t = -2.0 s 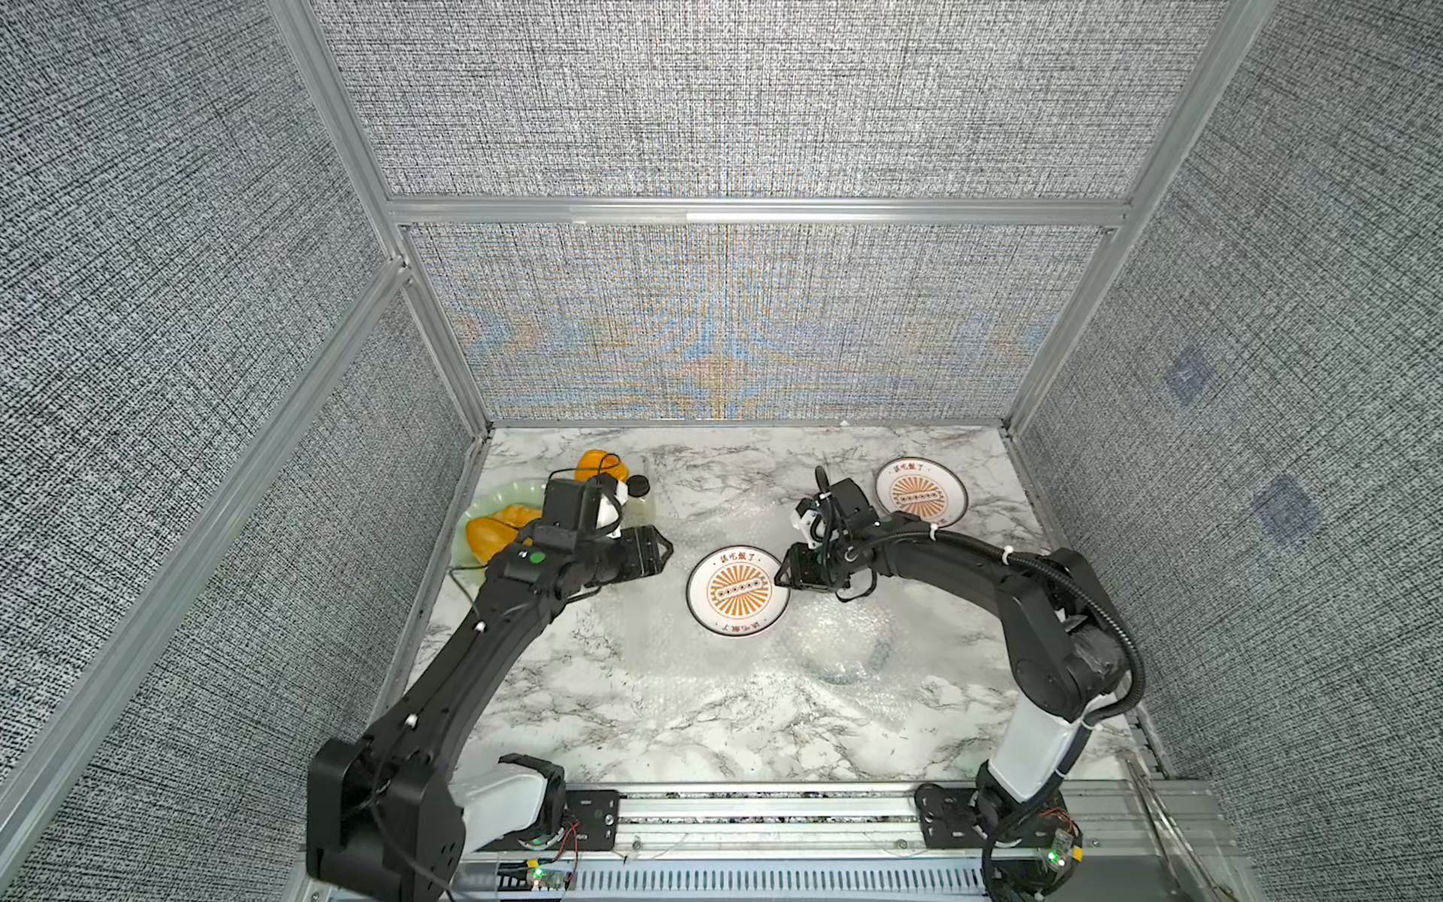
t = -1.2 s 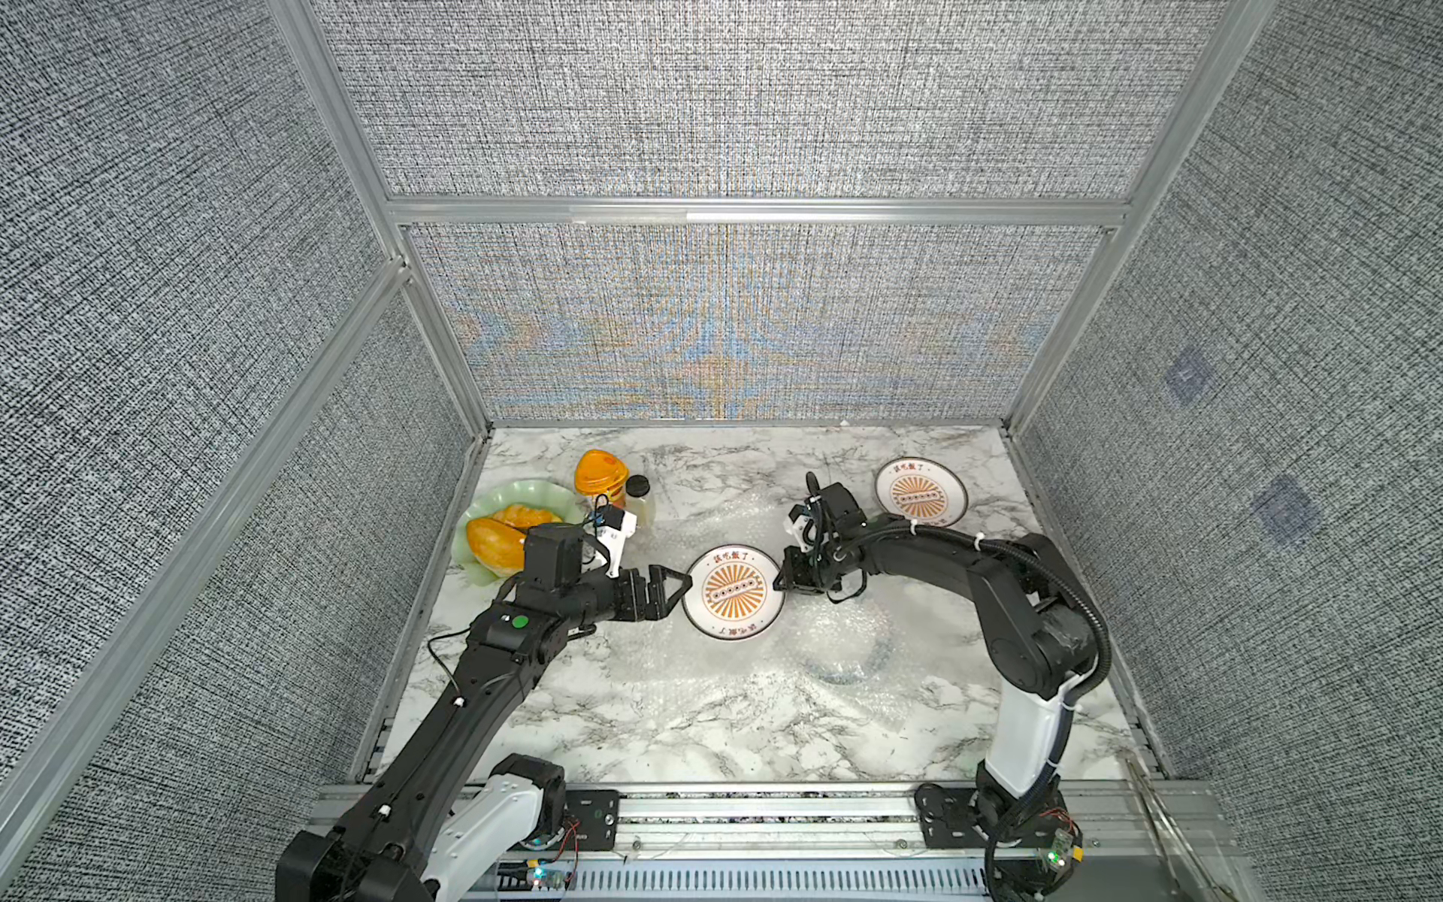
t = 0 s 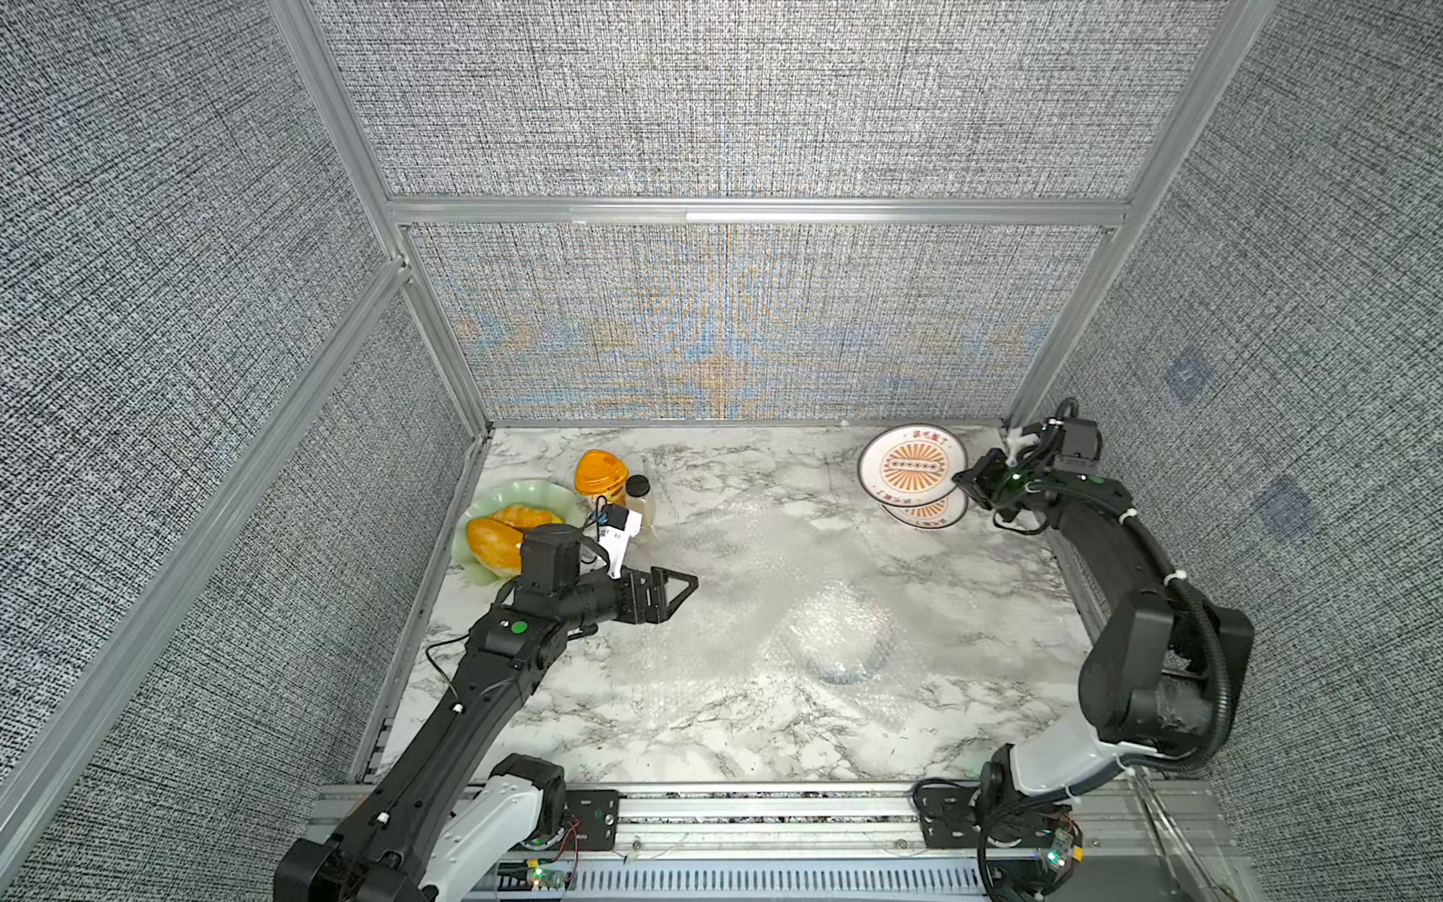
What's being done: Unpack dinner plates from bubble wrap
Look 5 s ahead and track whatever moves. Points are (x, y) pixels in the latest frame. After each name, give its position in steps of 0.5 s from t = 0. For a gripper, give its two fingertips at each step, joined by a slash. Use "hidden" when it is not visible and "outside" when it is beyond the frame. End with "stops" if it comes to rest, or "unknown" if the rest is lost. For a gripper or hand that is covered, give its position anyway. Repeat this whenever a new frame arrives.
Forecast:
white plate with orange sunburst: (911, 465) (945, 476) (934, 483) stops
left gripper: (699, 586)/(697, 577) (701, 586)/(699, 577) (701, 583)/(699, 574) (701, 582)/(699, 573) (701, 582)/(699, 573) (701, 582)/(699, 573) (711, 586)/(710, 575) (763, 605)/(768, 587) (814, 624)/(825, 599) (816, 627)/(823, 620) (785, 591)/(791, 586)
right gripper: (956, 474)/(956, 483) (983, 487)/(981, 496) (969, 499)/(969, 508) (959, 501)/(965, 517) (956, 492)/(972, 521) (954, 491)/(973, 523) (955, 493)/(975, 526) (949, 510)/(971, 542) (943, 527)/(967, 557) (938, 534)/(963, 564) (915, 550)/(942, 580)

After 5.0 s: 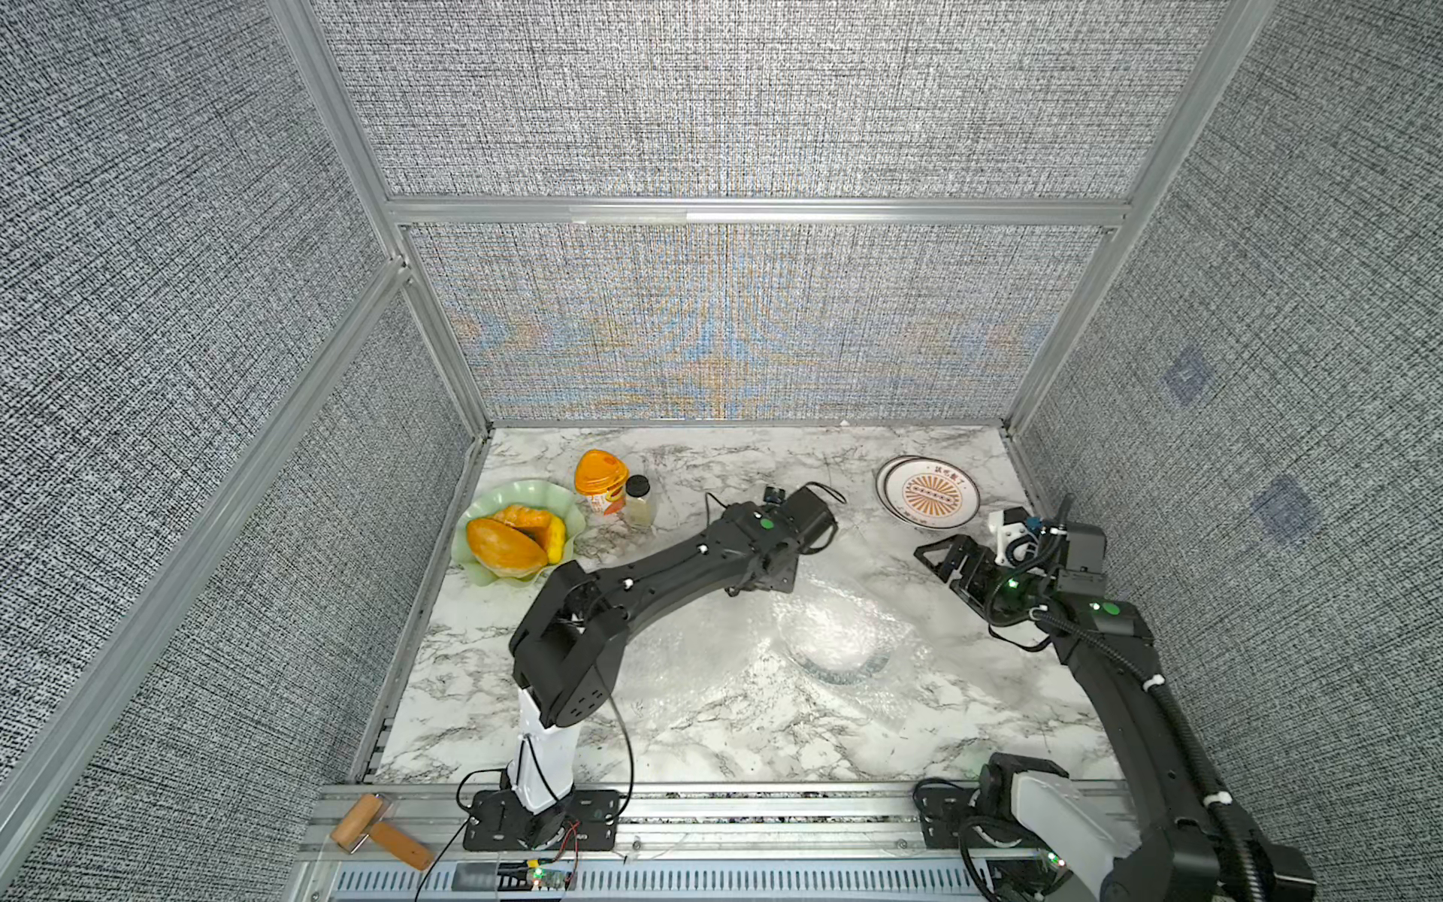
white plate with green rim: (841, 634) (841, 634) (841, 634) (841, 634) (841, 634) (841, 634) (841, 634) (841, 634) (861, 629) (887, 624) (901, 620)
clear bubble wrap sheet: (762, 609) (751, 591) (723, 580) (698, 575) (686, 583) stops
clear bubble wrap sheet: (841, 638) (841, 638) (841, 638) (841, 638) (841, 638) (841, 638) (841, 638) (841, 638) (862, 634) (888, 628) (903, 625)
left gripper: (785, 591)/(791, 586) (688, 530)/(692, 523) (639, 512)/(642, 505) (597, 527)/(596, 514) (614, 554)/(612, 528) (711, 573)/(714, 539) (797, 681)/(810, 647) (827, 699)/(837, 665) (849, 666)/(857, 637) (869, 622)/(876, 600) (882, 607)/(890, 589)
right gripper: (915, 550)/(942, 580) (888, 582)/(918, 609) (866, 601)/(892, 625) (877, 600)/(899, 621) (887, 599)/(907, 617) (877, 581)/(897, 599) (858, 569)/(881, 583) (849, 570)/(874, 584) (877, 583)/(898, 598) (914, 599)/(930, 616) (930, 613)/(942, 630)

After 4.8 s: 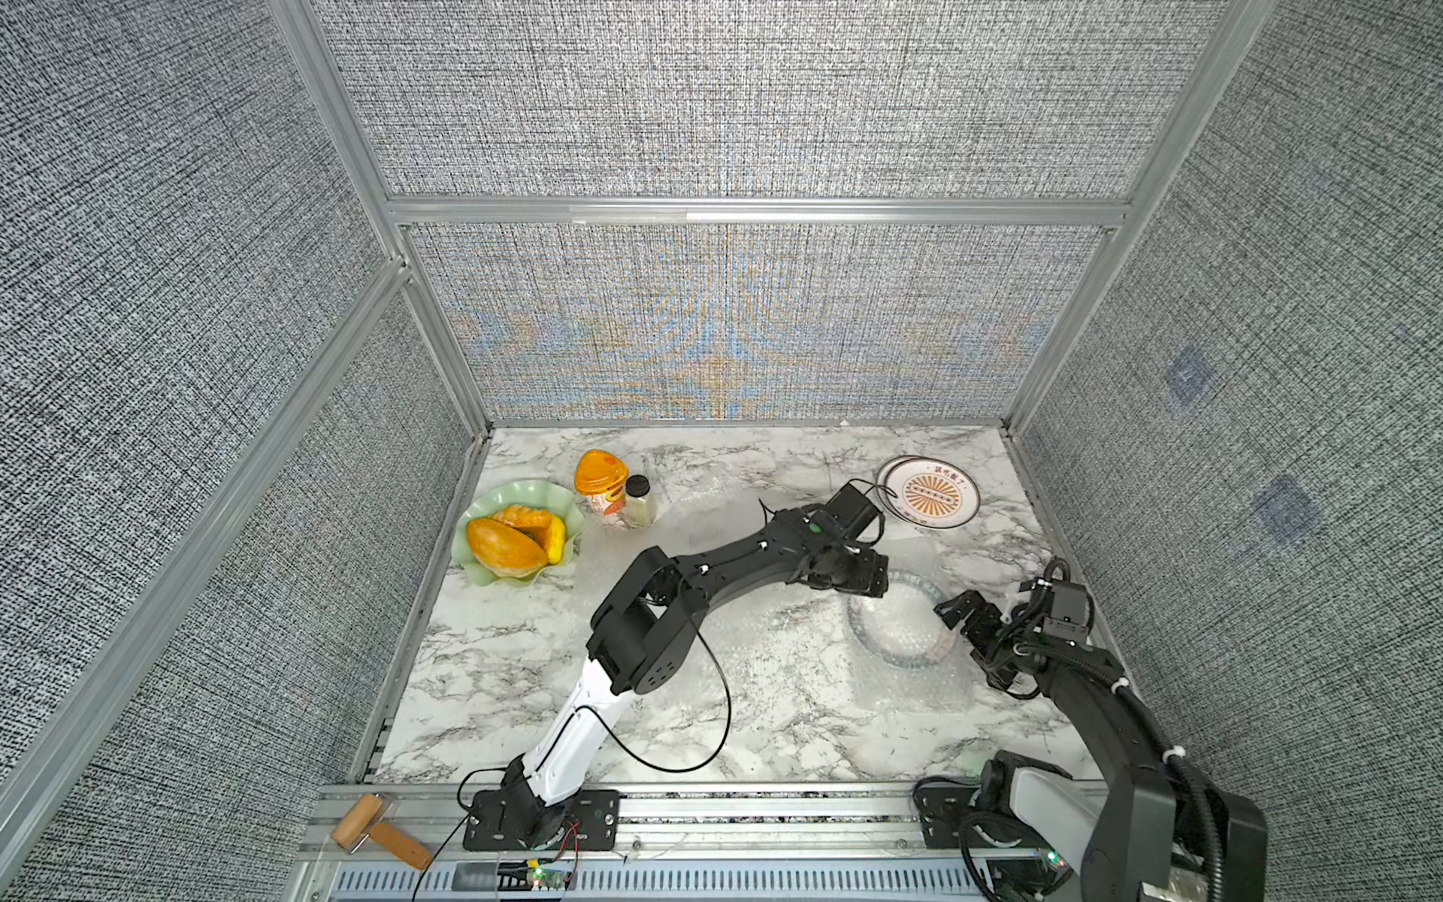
left gripper: (882, 595)/(888, 577) (883, 625)/(891, 607) (884, 655)/(894, 637) (881, 652)/(893, 636) (878, 646)/(888, 634) (871, 649)/(880, 640) (841, 654)/(850, 645) (823, 658)/(832, 649) (857, 664)/(869, 647) (879, 669)/(892, 646) (865, 671)/(875, 651)
right gripper: (936, 609)/(949, 627) (920, 619)/(932, 634) (905, 629)/(914, 641) (897, 637)/(904, 647) (892, 640)/(898, 649) (893, 632)/(897, 641) (902, 616)/(906, 625) (895, 625)/(900, 634) (887, 650)/(900, 667) (882, 672)/(901, 694) (887, 670)/(901, 687)

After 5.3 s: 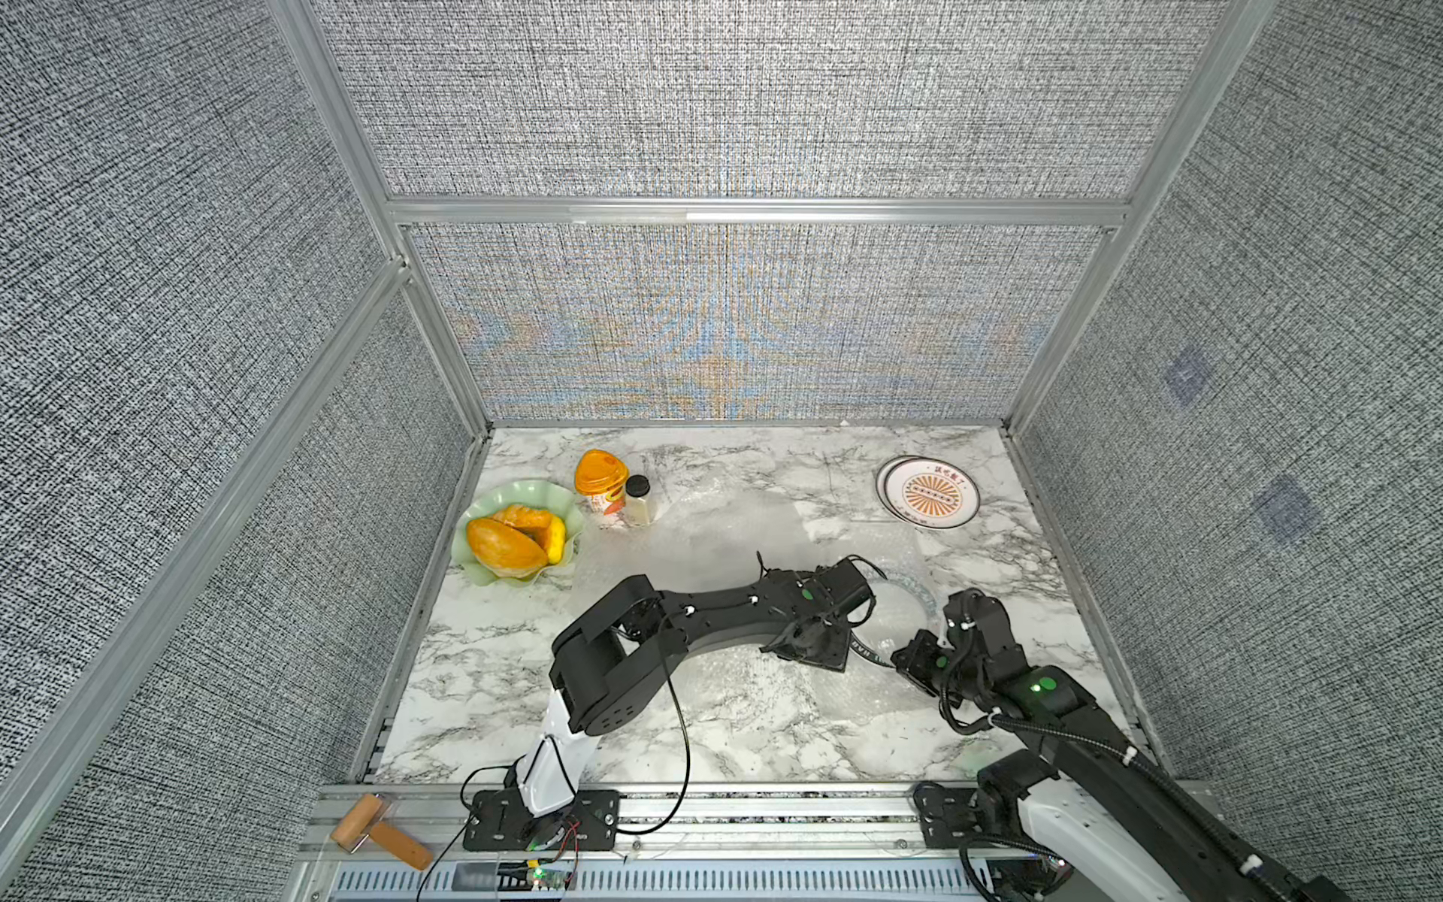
white plate with green rim: (893, 618) (893, 618) (893, 618) (893, 618) (893, 618) (891, 618) (888, 617) (888, 608) (900, 582) (931, 525) (951, 483)
clear bubble wrap sheet: (893, 620) (904, 616) (916, 618) (929, 621) stops
right gripper: (893, 654)/(897, 663) (952, 647)/(956, 656) (983, 612)/(990, 622) (1015, 578)/(1024, 589) (961, 588)/(979, 611) (941, 610)/(957, 633) (935, 612)/(945, 628) (935, 607)/(941, 616) (949, 585)/(954, 594) (980, 533)/(983, 542) (997, 494)/(999, 503)

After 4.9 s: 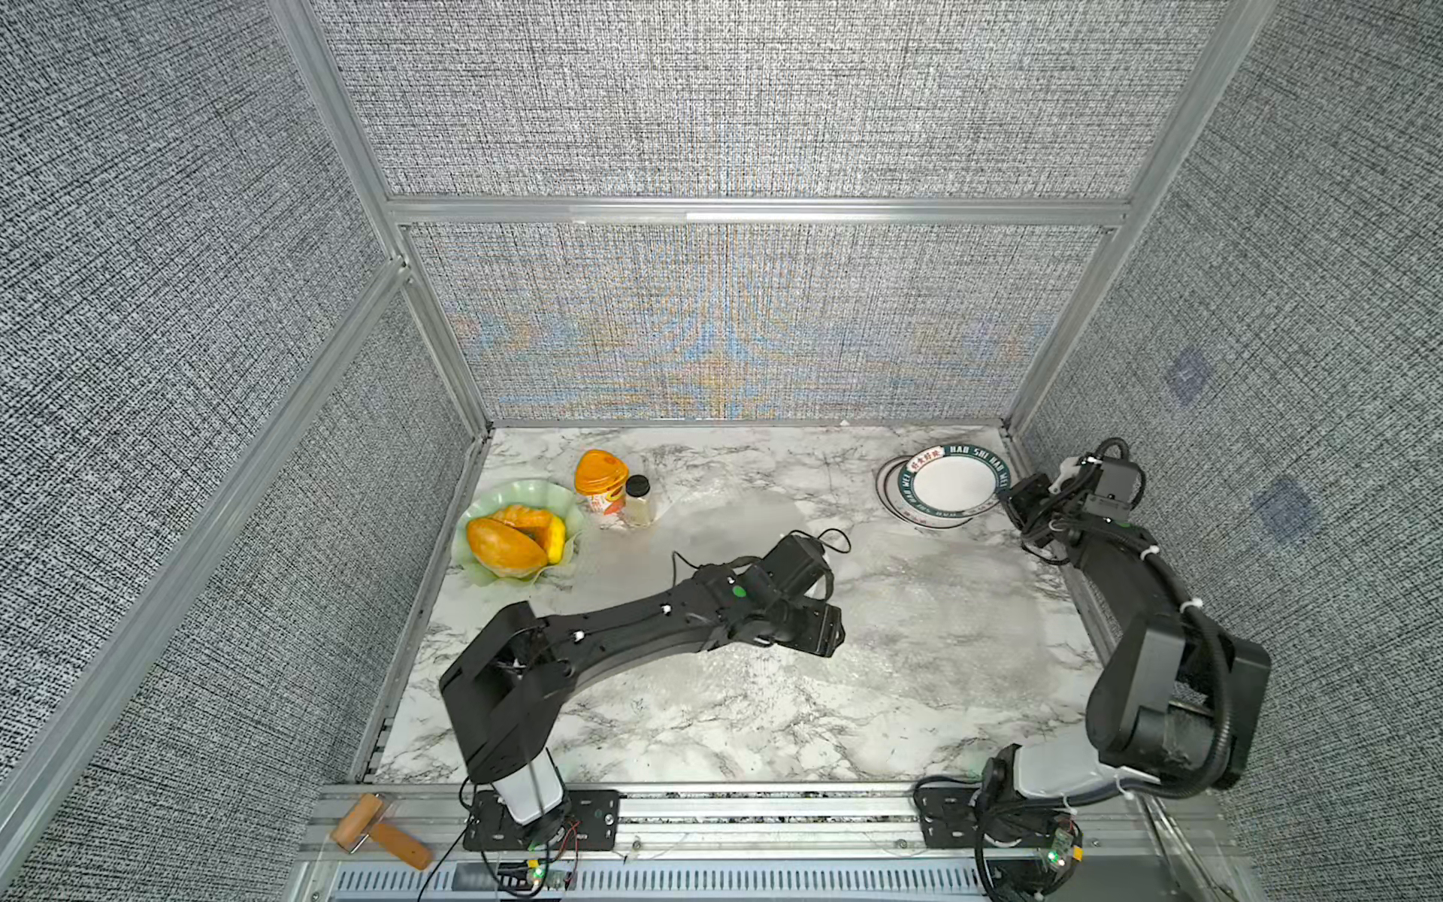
white plate with green rim: (954, 480) (943, 491) (933, 492) (924, 488) stops
clear bubble wrap sheet: (931, 625) (931, 625) (931, 625) (931, 625) (931, 625) (931, 625) (929, 602) (814, 609) (810, 596) stops
left gripper: (834, 656)/(845, 634) (824, 641)/(831, 627) (830, 624)/(835, 610) (837, 623)/(843, 607) (837, 657)/(849, 636) (839, 636)/(845, 625) (841, 577)/(848, 568) (715, 598)/(719, 589) (720, 566)/(723, 552) (698, 540)/(713, 519) (613, 541)/(667, 520)
right gripper: (1001, 492)/(1003, 501) (986, 502)/(989, 511) (978, 499)/(985, 515) (978, 483)/(996, 516) (995, 473)/(1017, 506) (997, 465)/(1012, 496) (976, 469)/(994, 501) (873, 534)/(897, 557) (863, 531)/(889, 557) (878, 529)/(898, 558) (913, 531)/(918, 569)

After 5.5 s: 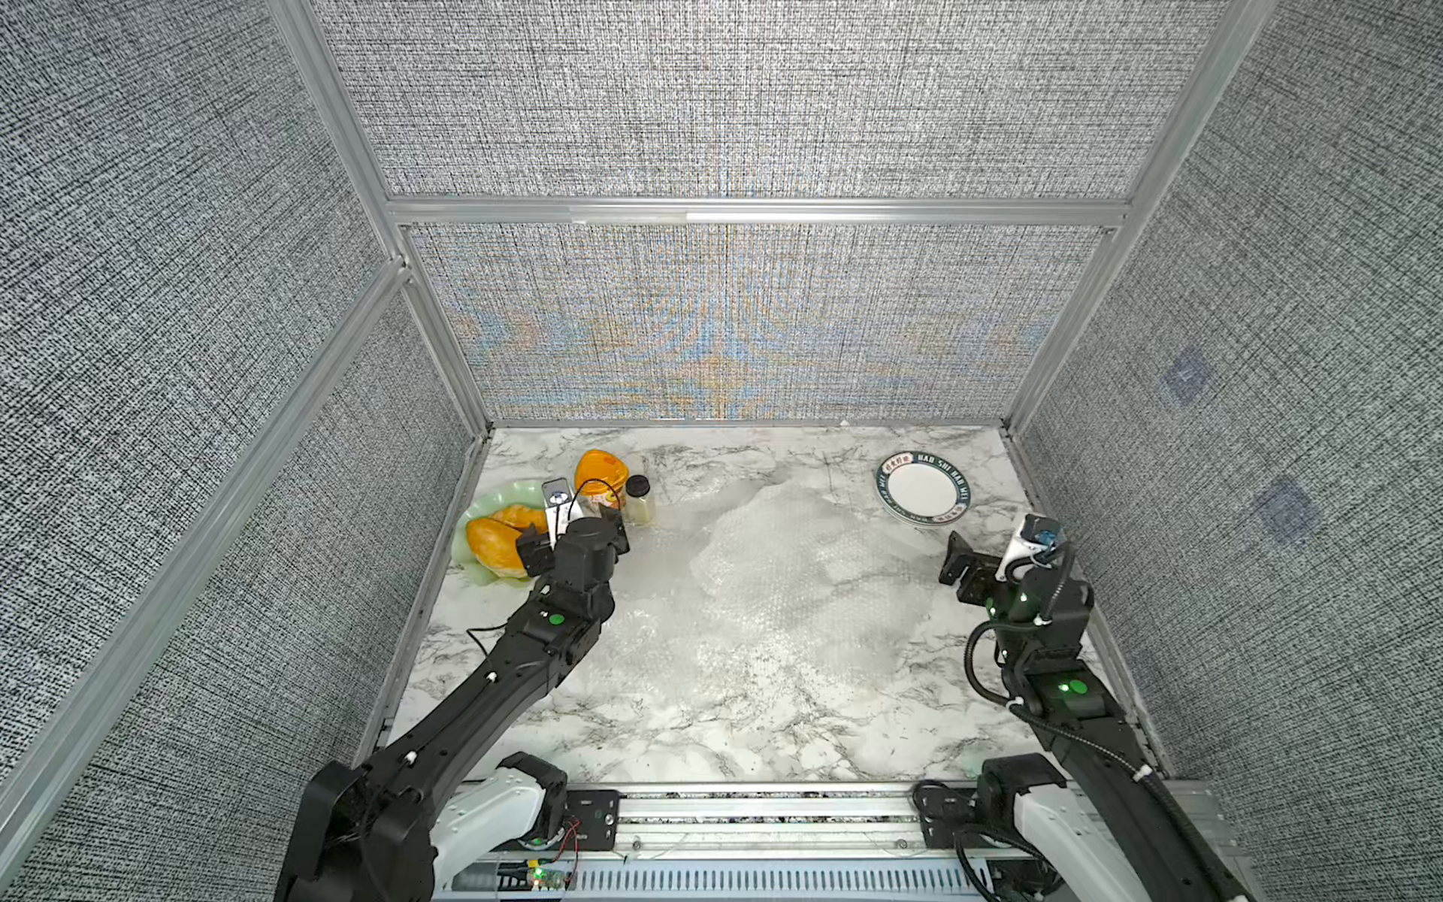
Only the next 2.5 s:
left gripper: (523, 543)/(618, 521) (482, 568)/(569, 542) (483, 569)/(566, 546) (495, 564)/(574, 547) stops

